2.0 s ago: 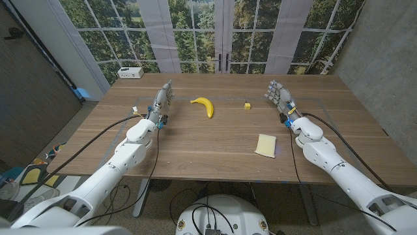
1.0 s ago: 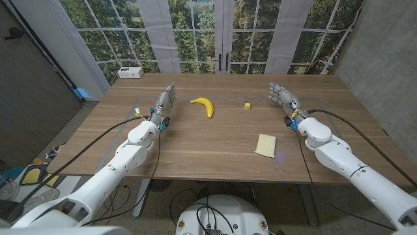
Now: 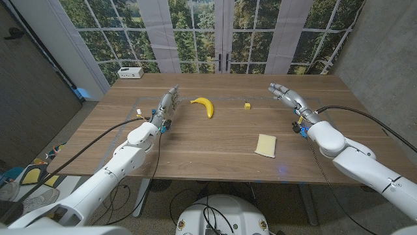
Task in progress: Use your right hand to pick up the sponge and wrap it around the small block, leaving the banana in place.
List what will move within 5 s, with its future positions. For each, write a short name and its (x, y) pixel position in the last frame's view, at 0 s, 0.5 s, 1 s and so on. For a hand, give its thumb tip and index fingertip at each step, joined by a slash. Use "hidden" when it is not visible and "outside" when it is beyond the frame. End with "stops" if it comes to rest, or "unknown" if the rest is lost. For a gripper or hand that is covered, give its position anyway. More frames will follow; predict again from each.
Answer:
right robot hand: (274, 98)/(270, 84) (267, 97)/(265, 85) (260, 96)/(261, 86) (256, 97)/(257, 86) (257, 101)/(257, 89) (255, 106)/(256, 92) (258, 114)/(257, 99) (260, 122)/(258, 105) (261, 129)/(260, 111) (263, 137)/(263, 117) (264, 144)/(263, 122)

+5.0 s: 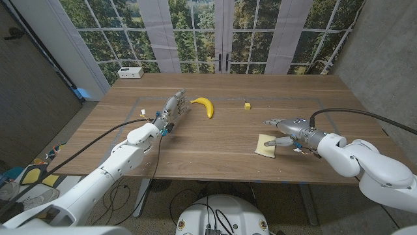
pale yellow sponge: (266, 146) (266, 146) (266, 146) (266, 145) (266, 145) (265, 144) (264, 138) (264, 126) (261, 115) (255, 104) (250, 95)
left robot hand: (180, 95)/(184, 90) (180, 95)/(184, 90) (180, 95)/(184, 90) (180, 93)/(184, 89) (180, 92)/(184, 88) (180, 92)/(183, 88) (178, 93)/(182, 89) (177, 93)/(181, 89) (173, 93)/(177, 89) (169, 94)/(173, 90) (166, 95)/(170, 91)
right robot hand: (264, 144)/(263, 122) (265, 149)/(265, 126) (265, 153)/(267, 130) (263, 157)/(263, 134) (263, 158)/(261, 136) (262, 154)/(260, 135) (263, 146)/(261, 129) (263, 135)/(261, 118) (260, 123)/(257, 107) (254, 111)/(251, 95) (248, 103)/(246, 87)

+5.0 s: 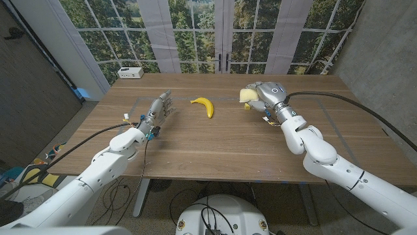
pale yellow sponge: (250, 95) (246, 92) (246, 93) (248, 95) (248, 99) (249, 103) (249, 104) (249, 104) stops
right robot hand: (248, 103)/(246, 87) (244, 99)/(242, 84) (244, 99)/(242, 84) (246, 101)/(246, 87) (247, 104)/(246, 92) (248, 108)/(247, 96) (248, 108)/(250, 95) (249, 108)/(253, 93) (252, 104)/(256, 92) (253, 100)/(258, 93) (249, 102)/(259, 95)

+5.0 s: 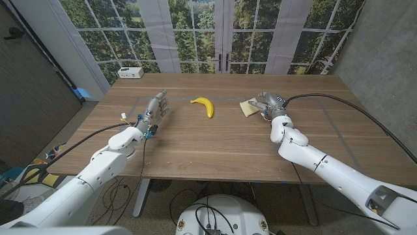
left robot hand: (162, 95)/(166, 90) (163, 94)/(167, 89) (162, 94)/(166, 89) (162, 95)/(166, 91) (162, 95)/(166, 92) (161, 95)/(165, 91) (157, 92)/(162, 88) (155, 91)/(160, 87) stops
right robot hand: (249, 102)/(259, 95) (250, 107)/(259, 99) (246, 108)/(258, 101) (248, 106)/(261, 95) (247, 100)/(262, 93) (243, 102)/(260, 95) (242, 106)/(258, 98) (241, 110)/(256, 101) (240, 108)/(254, 100) (240, 106)/(251, 99) (241, 105)/(250, 98)

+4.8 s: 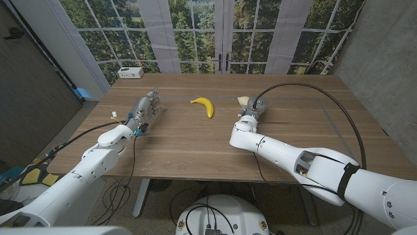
pale yellow sponge: (246, 102) (246, 102) (246, 98) (246, 94) (247, 88) (250, 83) (256, 80) (263, 80) (269, 81) (274, 82) (279, 84)
right robot hand: (241, 106)/(250, 98) (242, 104)/(250, 97) (242, 101)/(250, 94) (243, 97)/(250, 90) (244, 91)/(252, 86) (247, 86)/(255, 83) (253, 82)/(261, 81) (259, 80)/(268, 81) (266, 80)/(274, 82) (270, 82)/(280, 84) (276, 82)/(285, 86)

